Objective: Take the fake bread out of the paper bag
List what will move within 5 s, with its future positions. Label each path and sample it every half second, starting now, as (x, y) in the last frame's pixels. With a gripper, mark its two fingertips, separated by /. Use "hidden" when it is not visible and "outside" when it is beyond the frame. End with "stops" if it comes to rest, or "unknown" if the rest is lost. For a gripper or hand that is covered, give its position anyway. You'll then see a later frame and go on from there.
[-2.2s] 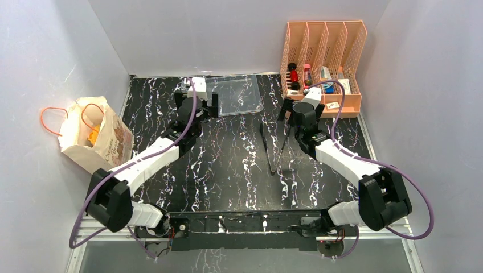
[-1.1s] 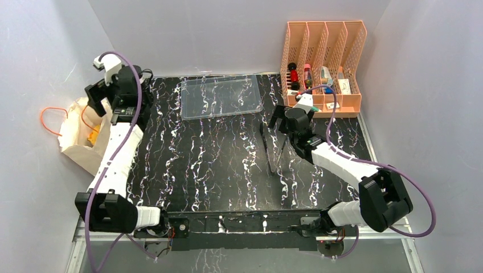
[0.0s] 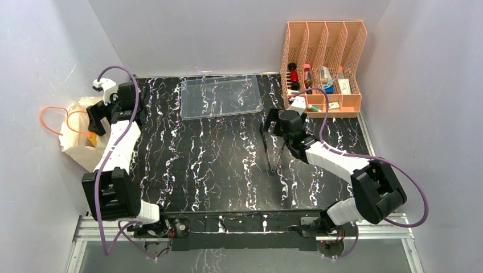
printed paper bag with orange handles: (96, 136) (102, 137) (100, 137) (97, 136) (97, 136) (97, 137) (99, 138) (119, 133) (143, 131) (158, 138) (158, 138)
orange fake bread: (94, 138) (99, 137) (97, 138) (94, 139) (94, 139) (95, 139) (96, 138) (123, 134) (146, 130) hidden hidden
robot's left gripper: (88, 130)/(106, 118) (108, 133)/(113, 130) (149, 117)/(150, 117) (153, 118)/(164, 114) (102, 115)/(119, 102) (85, 118)/(102, 105) (85, 130)/(100, 115) (110, 132)/(113, 130) (157, 124)/(159, 123) (184, 133)/(186, 132) (194, 131)/(206, 130)
robot's right gripper: (266, 121)/(286, 124) (268, 122)/(288, 125) (277, 128)/(297, 133) (269, 148)/(290, 149) (267, 156)/(288, 156) (263, 158)/(283, 157) (262, 158)/(282, 157) (262, 156)/(281, 155) (269, 153)/(272, 153) stops

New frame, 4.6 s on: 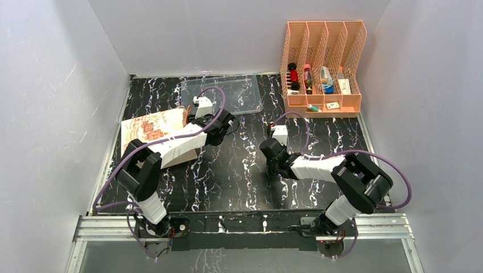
printed paper bag with orange handles: (158, 138) (158, 138) (158, 138) (158, 138) (158, 138) (159, 138) (160, 140) (161, 139) (168, 137) (175, 136) (177, 136)
black tongs: (270, 149) (270, 149) (270, 149) (264, 152) (260, 152) (258, 152) (254, 151) stops
robot's left gripper: (187, 132)/(195, 130) (198, 134)/(212, 134) (175, 135)/(192, 134) (161, 134)/(179, 129) (168, 141)/(190, 139) (167, 135)/(187, 133) (169, 130)/(180, 129) (173, 126)/(173, 126) (179, 118)/(179, 118) (186, 121)/(186, 121) (186, 121)/(186, 121)
robot's right gripper: (272, 156)/(272, 156) (271, 156)/(272, 156) (270, 157)/(271, 157) (265, 159)/(266, 159) (262, 159)/(263, 159) (261, 158)/(262, 158) (256, 155)/(260, 154) (252, 154)/(259, 153) (250, 155)/(260, 153) (250, 152)/(260, 151) (251, 152)/(254, 152)

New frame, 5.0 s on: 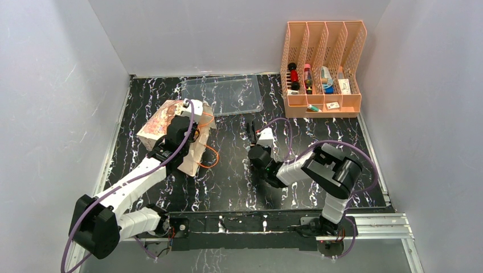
printed paper bag with orange handles: (177, 136) (177, 136) (177, 137) (179, 138) (181, 139) (183, 140) (184, 140) stops
black tongs: (254, 148) (250, 149) (243, 154) (230, 159) (219, 162) (214, 161) (214, 159) (216, 157) (217, 155) (217, 156) (215, 159)
robot's left gripper: (186, 121)/(186, 121) (186, 121)/(186, 121) (188, 123)/(188, 123) (191, 126)/(191, 126) (194, 127)/(194, 127) (195, 129)/(195, 129) stops
robot's right gripper: (253, 150)/(256, 150) (251, 159)/(253, 158) (243, 161)/(246, 161) (228, 166)/(230, 166) (213, 170)/(216, 171) (209, 161)/(212, 163) (212, 162)/(215, 165) (215, 160)/(217, 164) (216, 156)/(219, 160) stops

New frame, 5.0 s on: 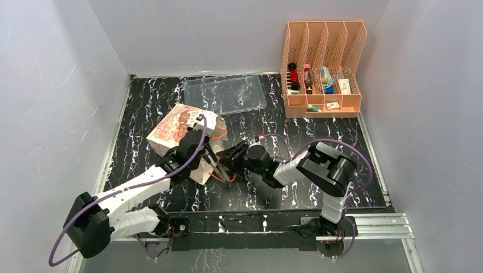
black tongs: (215, 160) (214, 167) (216, 166) (218, 166) (219, 168) (220, 170) (223, 171) (220, 164) (221, 168) (218, 167) (214, 165)
robot's right gripper: (217, 155)/(219, 159) (207, 154)/(212, 156) (213, 166)/(222, 165) (216, 168)/(226, 166) (213, 169)/(219, 168) (216, 172)/(218, 171) (223, 174)/(225, 174) (216, 163)/(218, 163) (218, 168)/(224, 168) (214, 167)/(220, 167) (206, 168)/(217, 166)

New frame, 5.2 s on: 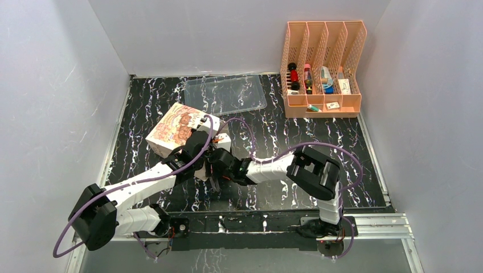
black tongs: (213, 164) (220, 170) (217, 178) (217, 179) (217, 178) (217, 177) (218, 176) (220, 175) (224, 168) (226, 170) (223, 166)
robot's right gripper: (206, 169)/(217, 166) (217, 173)/(234, 166) (215, 157)/(234, 150) (210, 180)/(225, 171) (208, 185)/(224, 175) (214, 183)/(224, 177) (218, 181)/(222, 178) (219, 176)/(221, 175) (222, 170)/(225, 169) stops

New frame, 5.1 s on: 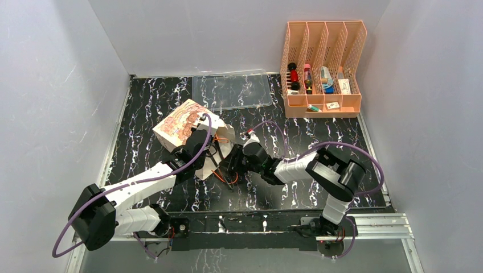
printed paper bag with orange handles: (194, 136) (194, 136) (193, 136) (191, 136) (190, 136) (191, 136) (192, 136) (191, 135) (180, 134) (179, 137) (178, 140)
black tongs: (222, 165) (222, 165) (221, 164) (220, 163) (219, 162) (222, 164) (225, 167) (226, 171) (237, 174) (245, 151) (253, 129)
orange fake bread: hidden hidden hidden hidden hidden hidden hidden (215, 142) (222, 141) (234, 122) (245, 103)
robot's left gripper: (201, 133)/(201, 133) (202, 133)/(202, 133) (202, 134)/(202, 134) (202, 134)/(202, 134) (202, 135)/(202, 135) (202, 135)/(202, 135) (202, 134)/(202, 134) (199, 129)/(199, 129) (187, 129)/(187, 129) (183, 130)/(183, 130) (183, 132)/(183, 132)
robot's right gripper: (220, 164)/(226, 166) (216, 161)/(224, 162) (213, 165)/(227, 163) (209, 163)/(220, 161) (216, 160)/(217, 160) (220, 162)/(220, 162) (223, 163)/(224, 163) (226, 174)/(227, 174) (240, 177)/(240, 177) (250, 164)/(251, 164) (255, 117)/(256, 118)

